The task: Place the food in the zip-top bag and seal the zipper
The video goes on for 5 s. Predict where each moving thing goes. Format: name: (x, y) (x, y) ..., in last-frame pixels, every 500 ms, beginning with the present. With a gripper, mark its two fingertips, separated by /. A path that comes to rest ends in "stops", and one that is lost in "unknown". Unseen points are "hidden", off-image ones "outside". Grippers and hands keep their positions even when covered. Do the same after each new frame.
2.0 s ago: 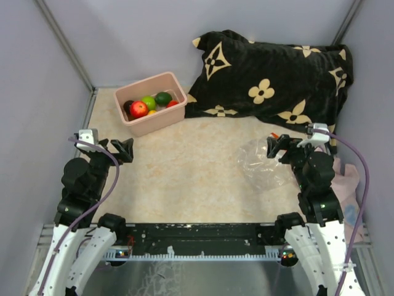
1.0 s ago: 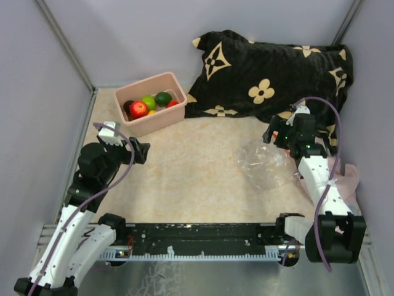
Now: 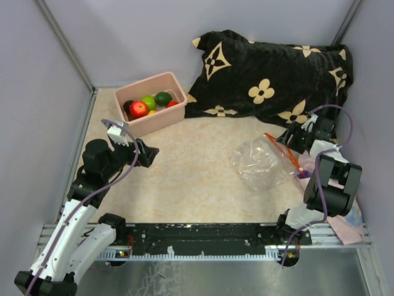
clear zip-top bag with orange zipper: (265, 163) (258, 165) (254, 166) (258, 137) (239, 145) (216, 161) (208, 163) (205, 163) (200, 164) (196, 163) (193, 165)
robot's left gripper: (140, 145)/(158, 149) (144, 147)/(161, 150) (146, 149)/(163, 152) (148, 146)/(164, 146) (158, 147)/(170, 142) (166, 157)/(175, 149) (169, 159)/(176, 152) (172, 160)/(175, 156) (175, 159)/(176, 159) (172, 151)/(172, 151) (170, 152)/(170, 152)
robot's right gripper: (277, 140)/(287, 146) (268, 144)/(275, 148) (260, 153)/(261, 153) (258, 124)/(258, 124) (229, 126)/(229, 126) (197, 156)/(197, 156) (186, 162)/(186, 161) (181, 165)/(182, 164) (178, 166)/(179, 164) (177, 169)/(182, 162) (175, 158)/(186, 146)

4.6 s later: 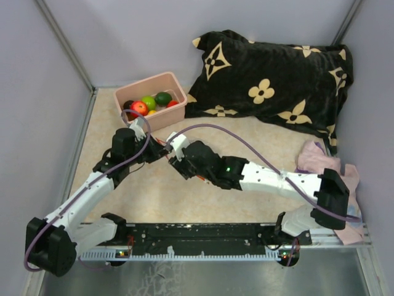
clear zip-top bag with orange zipper: (196, 163) (192, 165) (193, 164) (193, 161) (193, 160) (189, 151) (186, 147) (184, 146) (184, 146) (188, 147) (191, 147)
robot's left gripper: (171, 150)/(171, 150) (171, 152)/(171, 152) (171, 153)/(171, 153) (169, 152)/(169, 152) (170, 158)/(170, 158) (164, 156)/(170, 154) (166, 149)/(171, 148) (165, 152)/(165, 152) stops
robot's right gripper: (176, 166)/(183, 157) (174, 161)/(186, 149) (178, 160)/(191, 150) (193, 157)/(203, 149) (193, 154)/(198, 149) (193, 142)/(193, 142) (189, 143)/(189, 143) (194, 141)/(196, 140) (185, 140)/(195, 135) (188, 136)/(191, 135) (208, 128)/(209, 128)

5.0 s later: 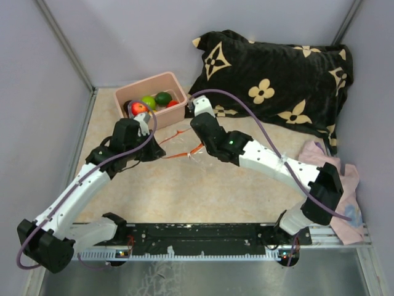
clear zip-top bag with orange zipper: (191, 147) (196, 144) (201, 141) stops
pink plastic bin: (151, 104) (151, 104) (151, 104) (151, 104) (155, 113) (157, 118) stops
red apple: (139, 109) (139, 109) (139, 109) (139, 110) (141, 120) (144, 122) (144, 122) (146, 122) (147, 121) (145, 116) (156, 121)
green apple: (148, 103) (148, 103) (148, 103) (148, 103) (153, 112) (156, 116) stops
dark green avocado: (163, 99) (163, 99) (163, 99) (163, 99) (170, 109) (173, 115) stops
red pepper: (172, 105) (172, 105) (172, 105) (172, 105) (177, 118) (179, 123) stops
yellow lemon: (152, 114) hidden hidden (152, 114) (155, 124) (156, 128) (156, 128) (158, 129) (158, 129) (156, 129) hidden
brown kiwi: (133, 117) hidden hidden hidden hidden (139, 128) (139, 128) (139, 128) (139, 128) (141, 127) hidden
robot's left gripper: (164, 152)/(164, 152) (161, 142)/(172, 141) (140, 116)/(156, 114) (141, 107)/(157, 107) (150, 123)/(164, 122) (138, 118)/(155, 116) (136, 119)/(154, 116) (137, 121)/(154, 120) (138, 119)/(155, 118) (138, 115)/(154, 113) (148, 121)/(162, 120)
robot's right gripper: (208, 128)/(209, 128) (211, 131)/(211, 131) (215, 130)/(215, 130) (216, 133)/(217, 133) (217, 134)/(217, 133) (215, 133)/(216, 133) (215, 133)/(215, 133) (215, 133)/(215, 133) (215, 133)/(215, 133) (214, 134)/(214, 134) (210, 135)/(210, 135)

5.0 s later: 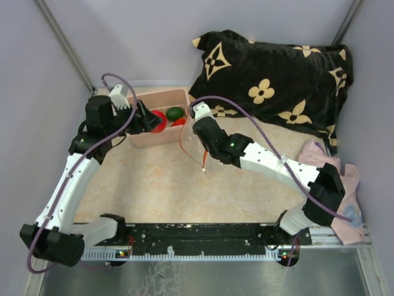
clear zip-top bag with orange zipper: (201, 143) (199, 144) (198, 144) (196, 145) (194, 147) (192, 148) (189, 150) (189, 150) (189, 150) (185, 150) (192, 150)
red apple: (156, 121) (173, 130) (186, 137) (194, 146) (202, 155) (205, 163) (200, 167) (201, 169) (199, 168) (188, 168) (194, 167)
robot's left gripper: (148, 121)/(162, 119) (170, 132)/(179, 132) (177, 134)/(189, 134) (175, 136)/(188, 136) (174, 137)/(190, 136) (165, 133)/(182, 131) (161, 147)/(173, 146) (172, 143)/(172, 143) (174, 137)/(174, 137) (175, 137)/(175, 137) (174, 141)/(174, 141)
robot's right gripper: (210, 135)/(210, 135) (206, 137)/(206, 137) (202, 137)/(202, 137) (198, 137)/(199, 137) (197, 137)/(197, 137) (194, 140)/(194, 140) (193, 144)/(193, 144) (190, 142)/(198, 139) (187, 138)/(202, 131) (189, 139)/(198, 135) (213, 136)/(213, 136)

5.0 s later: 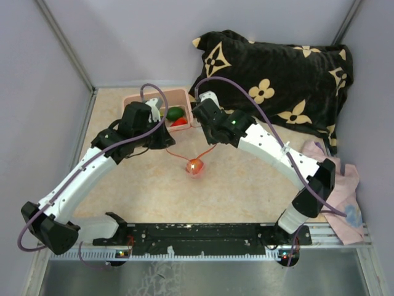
clear zip-top bag with orange zipper: (193, 150) (205, 146) (217, 149) stops
pink plastic bin: (157, 118) (157, 118) (157, 118) (154, 127) (152, 134) (152, 134) (151, 133) (147, 130) stops
red apple: (195, 167) (212, 162) (225, 162) (225, 163) (225, 163) (225, 163) (225, 164) (226, 166) (227, 167) (227, 166) (224, 164)
green apple: (155, 118) (155, 118) (155, 118) (151, 127) (148, 133) (148, 134) (148, 133) (150, 128) (149, 119) (156, 116) (180, 124)
dark green avocado: (175, 114) (175, 114) (175, 114) (170, 122) (167, 128) (167, 128) (167, 128) (167, 126) (164, 126) stops
red pepper: (179, 123) (179, 123) (179, 123) (176, 132) (174, 139) (174, 139) (173, 138) (169, 137) (169, 137) (169, 137) hidden
yellow lemon: hidden hidden (156, 129) (153, 140) (151, 147) (151, 147) (150, 146) (147, 142) stops
brown kiwi: hidden hidden (141, 127) (137, 138) (134, 146) (134, 146) (134, 145) (131, 139) (131, 139) (131, 139) hidden
robot's left gripper: (174, 142)/(174, 142) (163, 135)/(180, 137) (137, 117)/(155, 116) (136, 139)/(153, 136) (131, 144)/(149, 140) (133, 134)/(151, 133) (141, 130)/(157, 131) (145, 134)/(160, 134) (143, 122)/(159, 122) (150, 118)/(166, 118) (178, 128)/(190, 133)
robot's right gripper: (214, 135)/(214, 135) (221, 131)/(221, 131) (225, 132)/(225, 132) (225, 134)/(225, 134) (224, 132)/(224, 132) (223, 133)/(223, 132) (224, 133)/(224, 133) (224, 137)/(225, 137) (225, 137)/(225, 137) (222, 136)/(222, 136) (216, 137)/(216, 137)

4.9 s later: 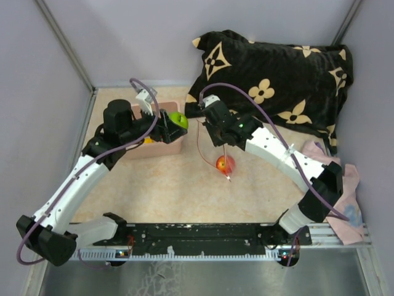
clear zip-top bag with orange zipper: (218, 151) (213, 149) (213, 151) (213, 153) (212, 154) (211, 153) (209, 153) (207, 153) (206, 154) (203, 155) (204, 157)
red apple: (225, 165) (218, 162) (223, 161) (224, 163) (224, 165) (224, 164) (220, 164) (217, 164) (216, 164) (210, 162) (210, 162)
green apple: (177, 122) (197, 134) (192, 142) (195, 141) (193, 142) (186, 143) (189, 140) (191, 138) (191, 142) (203, 165) (207, 168)
robot's left gripper: (174, 126)/(187, 131) (195, 135)/(206, 144) (185, 148)/(200, 154) (189, 144)/(204, 149) (188, 146)/(204, 149) (178, 152)/(196, 155) (184, 144)/(201, 146) (183, 143)/(201, 145) (183, 147)/(202, 149) (181, 148)/(201, 149) (177, 148)/(190, 149)
robot's right gripper: (217, 137)/(217, 137) (212, 134)/(212, 134) (209, 136)/(209, 136) (203, 142)/(204, 142) (203, 144)/(204, 144) (205, 142)/(205, 142) (202, 141)/(202, 141) (200, 140)/(201, 140) (200, 141)/(200, 141) (197, 142)/(197, 142) (200, 143)/(200, 143)

